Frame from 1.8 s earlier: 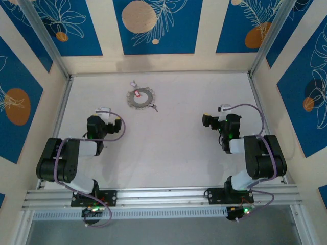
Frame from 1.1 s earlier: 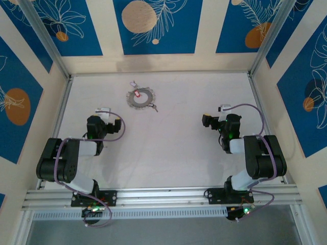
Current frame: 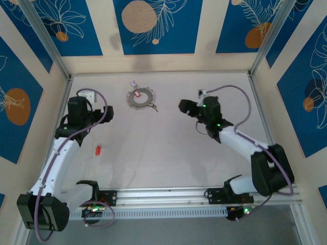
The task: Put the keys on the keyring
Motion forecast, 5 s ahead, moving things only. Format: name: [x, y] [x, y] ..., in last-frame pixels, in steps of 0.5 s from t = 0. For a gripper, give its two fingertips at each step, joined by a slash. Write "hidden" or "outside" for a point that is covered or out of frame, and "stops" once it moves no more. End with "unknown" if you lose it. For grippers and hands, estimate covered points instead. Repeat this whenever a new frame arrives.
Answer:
metal keyring disc with tagged keys: [141, 97] [141, 97] [141, 97] [141, 98] [145, 101] [155, 114] [165, 127] [174, 137] stops
robot's left gripper: [89, 110]/[109, 109] [92, 115]/[111, 114] [92, 115]/[111, 115] [93, 116]/[111, 115] [93, 116]/[112, 115] [95, 117]/[113, 116] stops
robot's right gripper: [182, 101]/[191, 104] [147, 102]/[151, 104] [142, 107]/[146, 109] [143, 106]/[145, 107] [151, 113]/[151, 113] [180, 140]/[181, 140] [187, 145]/[189, 146] [180, 146]/[182, 146] [180, 144]/[183, 146] [180, 145]/[184, 148] [181, 146]/[185, 149]

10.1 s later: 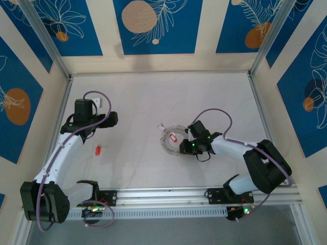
metal keyring disc with tagged keys: [174, 139] [174, 139] [174, 139] [173, 139] [172, 136] [172, 141] [169, 150] [168, 154] stops
robot's left gripper: [96, 118]/[114, 116] [96, 118]/[114, 116] [96, 118]/[114, 116] [96, 118]/[114, 116] [117, 108]/[130, 112] [149, 121]/[152, 131] [164, 135]/[164, 143] [168, 143]/[168, 150] [168, 148]/[168, 148] stops
robot's right gripper: [181, 150]/[184, 150] [181, 152]/[184, 152] [181, 151]/[183, 152] [180, 151]/[181, 151] [177, 141]/[177, 141] [178, 134]/[178, 134] [172, 141]/[172, 141] [170, 146]/[170, 146] [170, 147]/[170, 147] [172, 152]/[173, 147] [172, 150]/[173, 146]

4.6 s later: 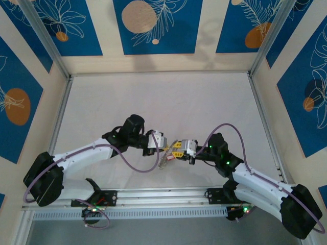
metal keyring disc with tagged keys: [168, 155] [167, 155] [167, 155] [167, 156] [166, 157] [166, 157] [165, 153] [162, 152] [160, 154] [163, 150] [164, 147]
robot's left gripper: [168, 147]/[168, 147] [168, 148]/[168, 148] [168, 149]/[168, 149] [169, 148]/[168, 150] [169, 148]/[169, 150] [168, 149]/[168, 149] [164, 146]/[164, 146] [160, 145]/[160, 145] [160, 145]/[160, 145] [161, 142]/[161, 142] [163, 140]/[163, 140]
robot's right gripper: [172, 152]/[173, 147] [172, 150]/[173, 146] [171, 150]/[172, 148] [171, 150]/[171, 149] [172, 150]/[172, 149] [172, 151]/[172, 147] [171, 154]/[172, 146] [169, 149]/[169, 149] [166, 149]/[166, 144] [169, 152]/[169, 144] [166, 154]/[167, 146]

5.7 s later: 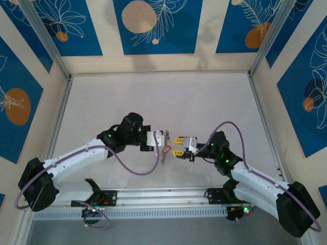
robot's left gripper: [164, 139]/[164, 139] [164, 140]/[164, 140] [165, 140]/[165, 140] [166, 142]/[166, 142] [166, 143]/[166, 143] [167, 140]/[167, 143] [168, 141]/[167, 144] stops
robot's right gripper: [172, 150]/[173, 142] [167, 150]/[167, 144] [171, 149]/[172, 141] [169, 143]/[170, 137] stops

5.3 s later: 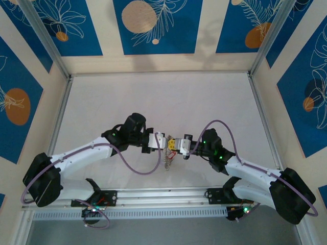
metal keyring disc with tagged keys: [169, 153] [167, 151] [166, 149] [166, 148] [166, 149] [167, 151] [167, 150] [165, 148] [161, 146] [139, 124] [126, 110]
robot's left gripper: [166, 142]/[166, 145] [165, 143]/[165, 143] [165, 142]/[165, 142] [165, 141]/[165, 141] [165, 140]/[165, 143] [166, 141]/[166, 144] [167, 140]/[167, 143] [167, 142]/[167, 142] [160, 137]/[160, 137] [130, 107]/[130, 107] [114, 94]/[114, 94]
robot's right gripper: [168, 143]/[168, 143] [166, 143]/[166, 142] [166, 142]/[167, 140] [167, 142]/[167, 140] [167, 141]/[167, 141] [168, 142]/[168, 142] [168, 142]/[168, 142] [168, 144]/[169, 138] [169, 147]/[171, 136] [154, 153]/[154, 143] [116, 159]/[117, 147]

